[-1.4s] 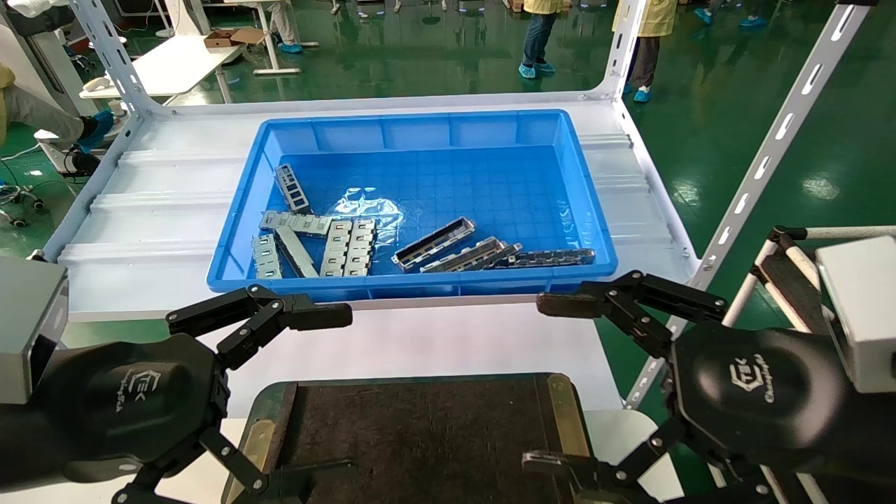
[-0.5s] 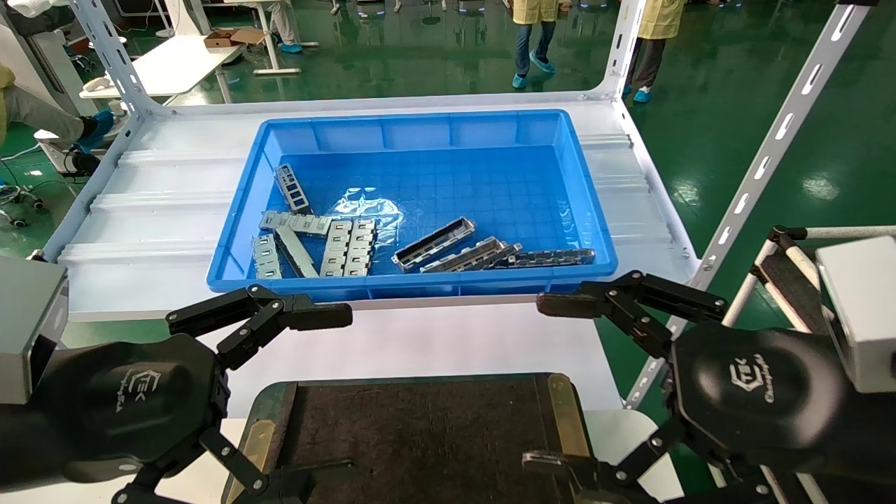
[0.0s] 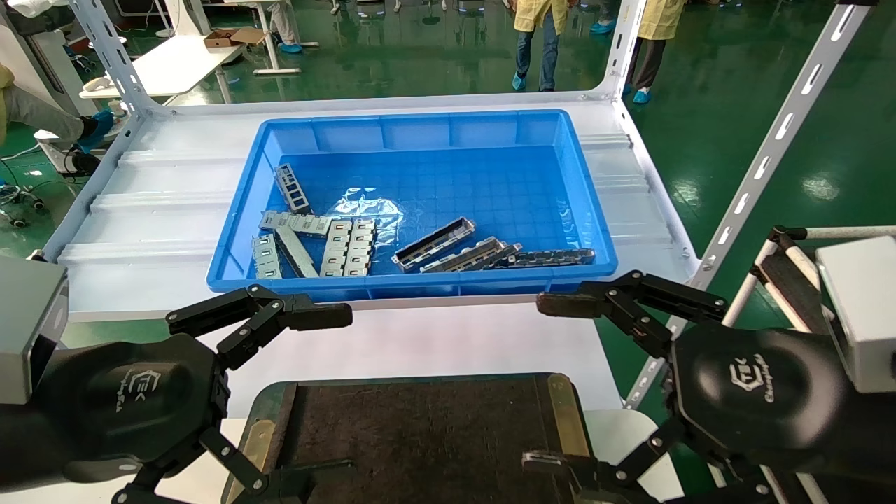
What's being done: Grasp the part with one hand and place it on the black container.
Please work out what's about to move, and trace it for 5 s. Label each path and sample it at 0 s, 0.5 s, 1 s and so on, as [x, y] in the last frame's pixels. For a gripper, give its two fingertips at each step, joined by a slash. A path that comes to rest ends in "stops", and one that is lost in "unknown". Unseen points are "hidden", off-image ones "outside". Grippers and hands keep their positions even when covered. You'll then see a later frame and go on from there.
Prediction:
robot's left gripper: [333, 459]/[333, 333] [333, 456]/[333, 331] [351, 415]/[343, 307] [380, 316]/[357, 246] [401, 244]/[371, 197] [418, 224]/[384, 189] [418, 231]/[382, 202] [411, 225]/[373, 199] [418, 227]/[380, 201] [426, 238]/[389, 211] [422, 240]/[389, 217]
robot's right gripper: [538, 463]/[538, 302] [538, 462]/[538, 302] [538, 462]/[538, 302] [538, 462]/[538, 302] [538, 462]/[538, 302] [538, 462]/[538, 302] [538, 462]/[538, 302] [538, 462]/[538, 302] [537, 461]/[537, 303] [534, 457]/[534, 305] [524, 440]/[525, 316]

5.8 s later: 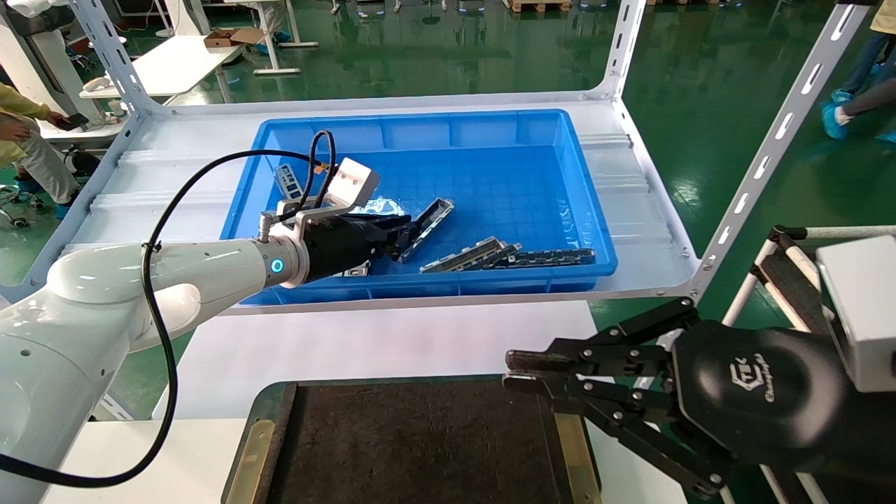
metal channel bracket: [423, 231] [441, 232] [460, 232] [470, 340] [468, 440] [473, 444] [469, 435] [463, 427] stops
robot's left gripper: [413, 232]/[402, 225] [415, 214]/[413, 212] [447, 219]/[445, 217] [458, 322]/[457, 319] [459, 434]/[458, 432] [465, 447]/[463, 445] [465, 431]/[463, 430] [457, 424]/[455, 424] stops

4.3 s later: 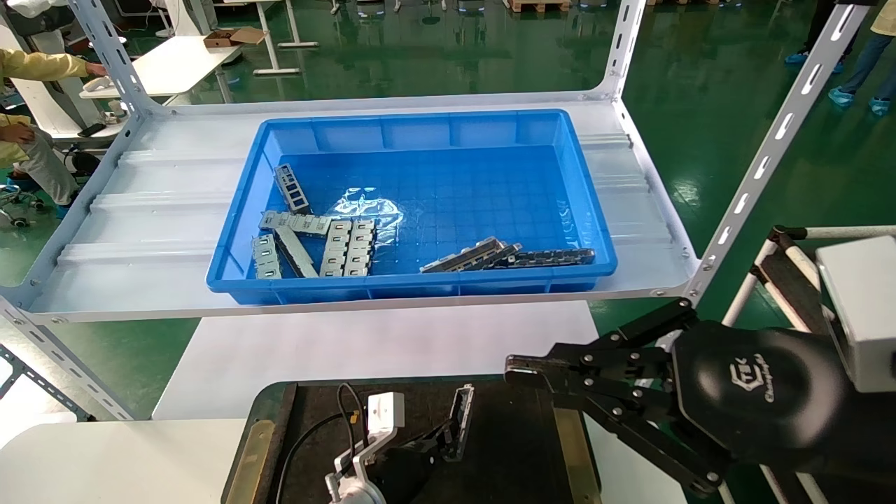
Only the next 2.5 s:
robot's left gripper: [453, 427]/[450, 427] [454, 430]/[452, 430] [456, 427]/[451, 428] [469, 413]/[450, 411] [472, 438]/[437, 420] [442, 492]/[410, 447]
robot's right gripper: [506, 375]/[506, 367] [506, 375]/[506, 367] [506, 379]/[507, 363] [510, 404]/[512, 341] [524, 440]/[525, 315] [536, 461]/[536, 303]

